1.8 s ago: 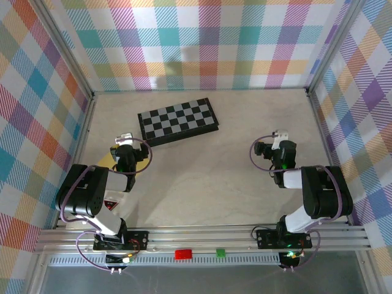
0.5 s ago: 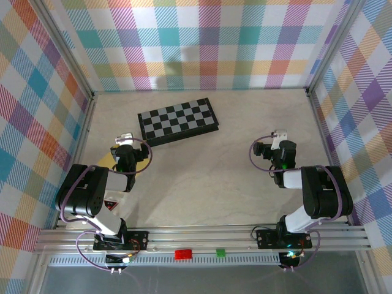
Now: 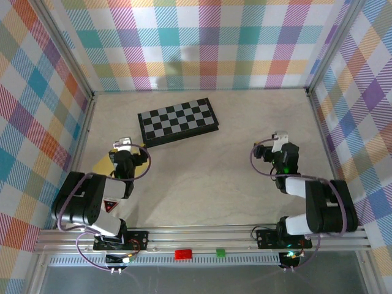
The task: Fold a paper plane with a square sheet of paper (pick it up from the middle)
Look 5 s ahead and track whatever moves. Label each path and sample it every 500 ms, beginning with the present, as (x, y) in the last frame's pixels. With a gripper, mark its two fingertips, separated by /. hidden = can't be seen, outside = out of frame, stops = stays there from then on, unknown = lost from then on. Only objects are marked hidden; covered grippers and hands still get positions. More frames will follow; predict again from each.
yellow sheet of paper: (122, 164) (126, 170) (126, 170) (127, 171) (139, 180) (157, 188) (168, 187) (172, 184) (194, 179) (201, 178) (201, 178)
robot's left gripper: (118, 148)/(139, 145) (109, 142)/(129, 132) (119, 162)/(135, 149) (124, 164)/(139, 150) (137, 178)/(152, 164) (164, 187)/(181, 180) (164, 178)/(185, 176) (165, 182)/(185, 181) (190, 174)/(211, 176) (190, 173)/(211, 176) (191, 172)/(212, 173)
robot's right gripper: (259, 143)/(280, 142) (255, 135)/(271, 141) (246, 144)/(257, 153) (244, 149)/(255, 160) (246, 149)/(257, 161) (246, 152)/(258, 165) (243, 155)/(254, 166) (242, 162)/(255, 173) (249, 166)/(265, 176) (245, 168)/(261, 177) (244, 168)/(259, 177)

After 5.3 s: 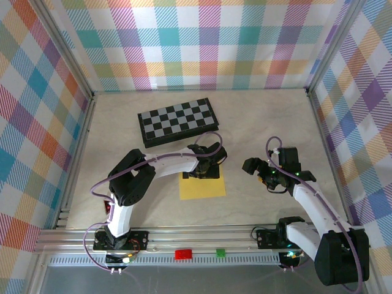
yellow sheet of paper: (201, 178) (201, 178) (201, 178) (201, 178) (200, 178) (212, 177) (210, 178) (208, 180) (205, 181) (202, 182) (200, 182)
robot's left gripper: (190, 173)/(211, 174) (190, 174)/(211, 175) (191, 174)/(211, 175) (190, 174)/(211, 175) (195, 174)/(204, 175) (210, 175)/(216, 174) (215, 170)/(219, 168) (206, 178)/(211, 176) (197, 178)/(207, 177) (188, 178)/(199, 178) (186, 179)/(197, 179)
robot's right gripper: (244, 168)/(259, 177) (244, 169)/(259, 178) (244, 169)/(259, 179) (244, 169)/(259, 179) (244, 168)/(259, 179) (246, 167)/(260, 179) (247, 166)/(261, 178) (244, 163)/(256, 175) (239, 165)/(251, 176) (227, 170)/(238, 177) (221, 172)/(230, 177)

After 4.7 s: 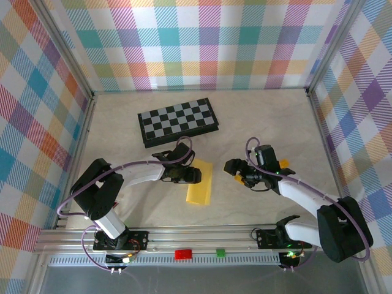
robot's right gripper: (224, 170)/(235, 177) (218, 174)/(226, 179) (211, 177)/(212, 177) (208, 182)/(208, 182) (211, 182)/(211, 182) (211, 182)/(211, 182) (208, 178)/(212, 178) (220, 167)/(233, 171) (223, 168)/(237, 174) (220, 169)/(237, 174) (220, 169)/(237, 175)

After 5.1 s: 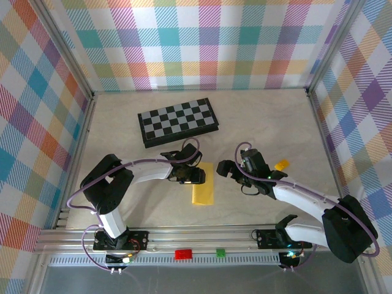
robot's left gripper: (191, 180)/(201, 180) (191, 180)/(201, 181) (191, 180)/(201, 181) (191, 180)/(201, 181) (191, 180)/(201, 181) (191, 180)/(201, 181) (191, 180)/(201, 181) (191, 180)/(201, 181) (191, 180)/(201, 181) (191, 180)/(201, 180) (196, 171)/(203, 171)
robot's right gripper: (220, 169)/(237, 175) (219, 170)/(237, 176) (219, 170)/(237, 176) (219, 171)/(236, 176) (219, 171)/(236, 177) (214, 178)/(219, 179) (208, 179)/(208, 179) (208, 182)/(208, 182) (207, 183)/(207, 183) (208, 184)/(208, 184) (214, 182)/(215, 182)

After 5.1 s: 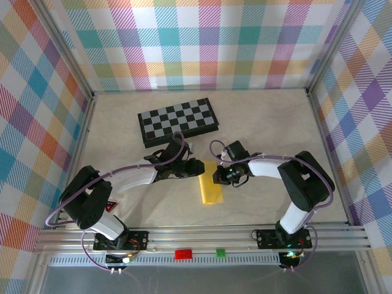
robot's left gripper: (199, 170)/(204, 169) (210, 174)/(210, 174) (202, 182)/(202, 182) (205, 174)/(205, 174) (203, 175)/(203, 175) (204, 170)/(204, 170) (205, 169)/(205, 169) (200, 163)/(200, 163) (195, 159)/(195, 159) (201, 158)/(202, 158) (199, 159)/(199, 159)

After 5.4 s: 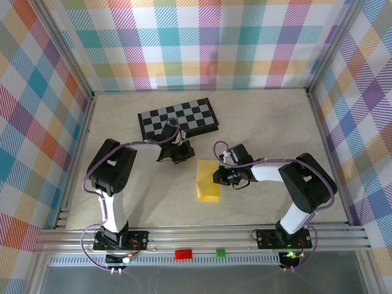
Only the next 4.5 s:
robot's left gripper: (194, 155)/(194, 155) (205, 171)/(205, 171) (202, 184)/(202, 184) (197, 186)/(197, 186) (207, 188)/(207, 188) (197, 196)/(197, 196) (206, 182)/(206, 182) (198, 192)/(198, 192) (200, 189)/(200, 189) (201, 194)/(201, 194)

